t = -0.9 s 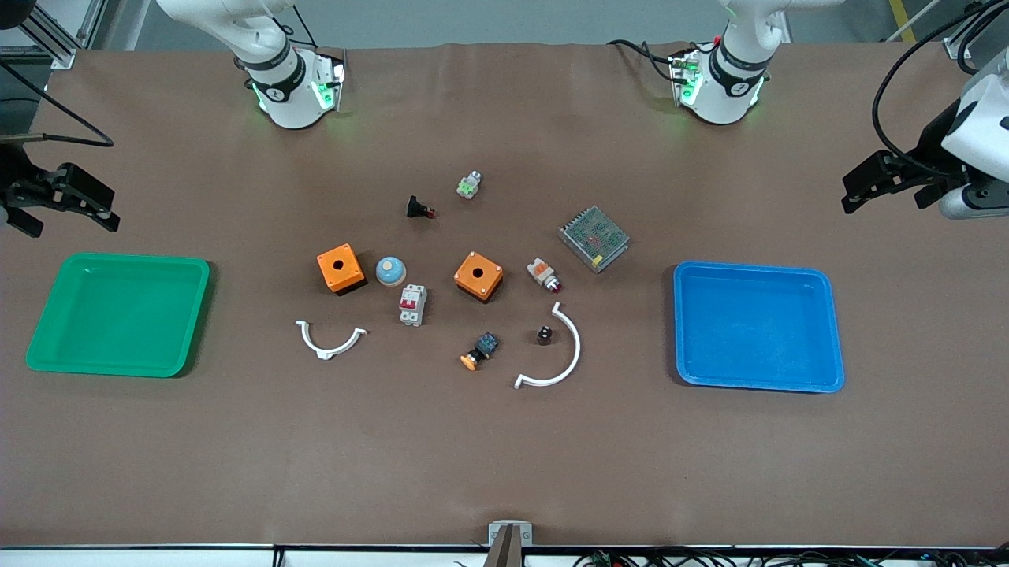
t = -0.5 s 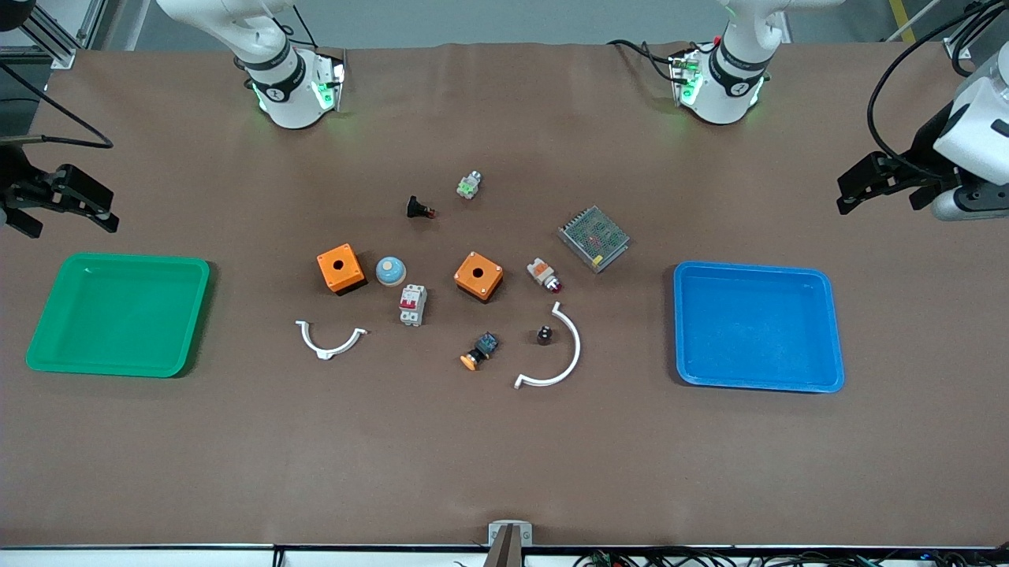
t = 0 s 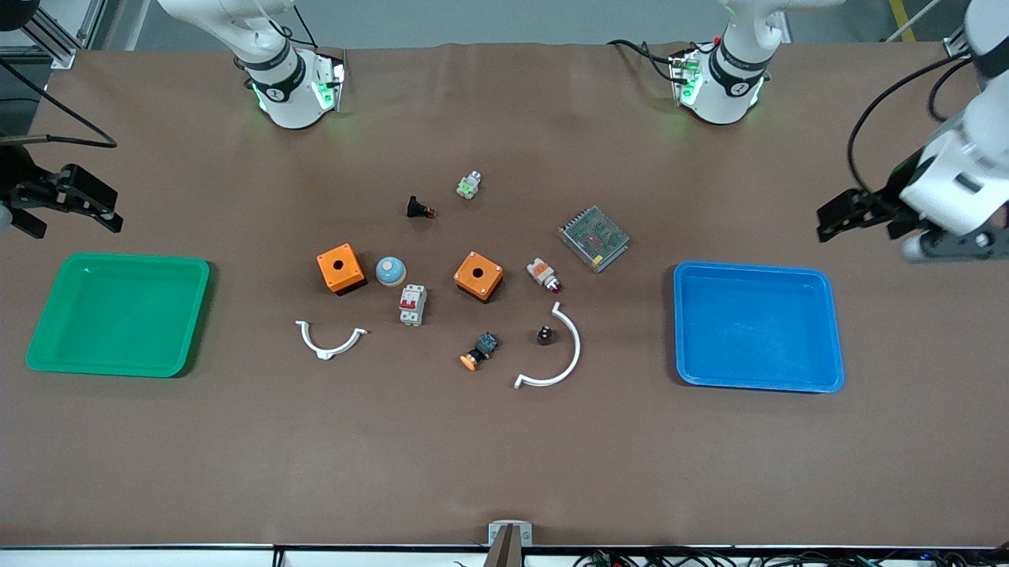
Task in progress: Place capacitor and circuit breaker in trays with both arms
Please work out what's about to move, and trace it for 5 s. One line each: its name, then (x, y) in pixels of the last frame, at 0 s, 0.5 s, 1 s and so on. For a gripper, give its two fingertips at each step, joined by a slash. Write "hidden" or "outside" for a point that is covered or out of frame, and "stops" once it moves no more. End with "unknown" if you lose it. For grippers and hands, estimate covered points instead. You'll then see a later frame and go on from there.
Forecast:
small black capacitor: (544, 334) (544, 334) (544, 334) hidden hidden hidden hidden hidden hidden (705, 359) (748, 355)
robot's left gripper: (819, 239)/(883, 236) (708, 300)/(765, 303) (627, 318)/(677, 317) (560, 335)/(602, 329) (538, 344)/(572, 339) (530, 340)/(561, 335) (536, 339)/(558, 336) (538, 339)/(553, 336) (547, 353)/(563, 350) (651, 376)/(668, 372) (753, 367)/(770, 364)
robot's right gripper: (47, 232)/(118, 227) (45, 232)/(115, 227) (53, 233)/(124, 227) (78, 242)/(147, 233) (203, 237)/(262, 231) (321, 277)/(369, 271) (377, 299)/(419, 299) (388, 298)/(429, 300) (390, 303)/(424, 305) (399, 304)/(417, 305) (395, 305)/(413, 306)

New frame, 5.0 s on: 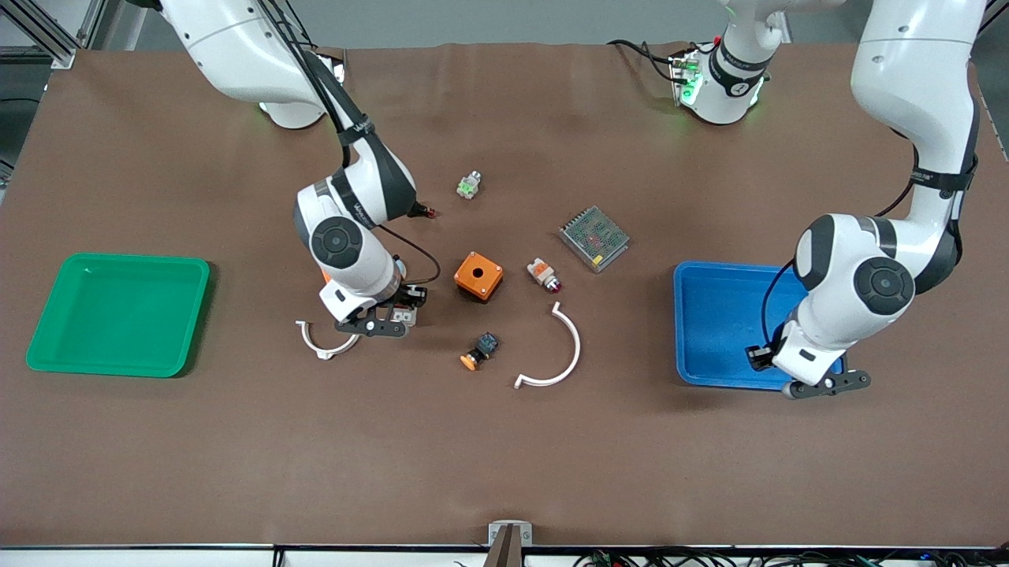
small black capacitor: (757, 354) (764, 339) (758, 327) stops
white circuit breaker with red switches: (404, 309) (347, 293) (245, 296) (158, 296) (124, 304) (119, 304) (125, 310) stops
robot's left gripper: (757, 366)/(774, 363) (764, 350)/(780, 347) (758, 338)/(773, 336) (751, 335)/(768, 332) (765, 344)/(809, 338) (829, 305)/(887, 296) (860, 248)/(926, 240) (875, 195)/(945, 192) (869, 183)/(939, 181) (867, 183)/(937, 181) (831, 179)/(901, 182)
robot's right gripper: (392, 304)/(410, 305) (331, 288)/(351, 291) (222, 299)/(243, 299) (130, 298)/(150, 298) (98, 305)/(117, 307) (97, 304)/(115, 307) (106, 313)/(124, 314) (104, 314)/(122, 315) (84, 313)/(127, 315) (48, 290)/(97, 290) (44, 224)/(101, 228)

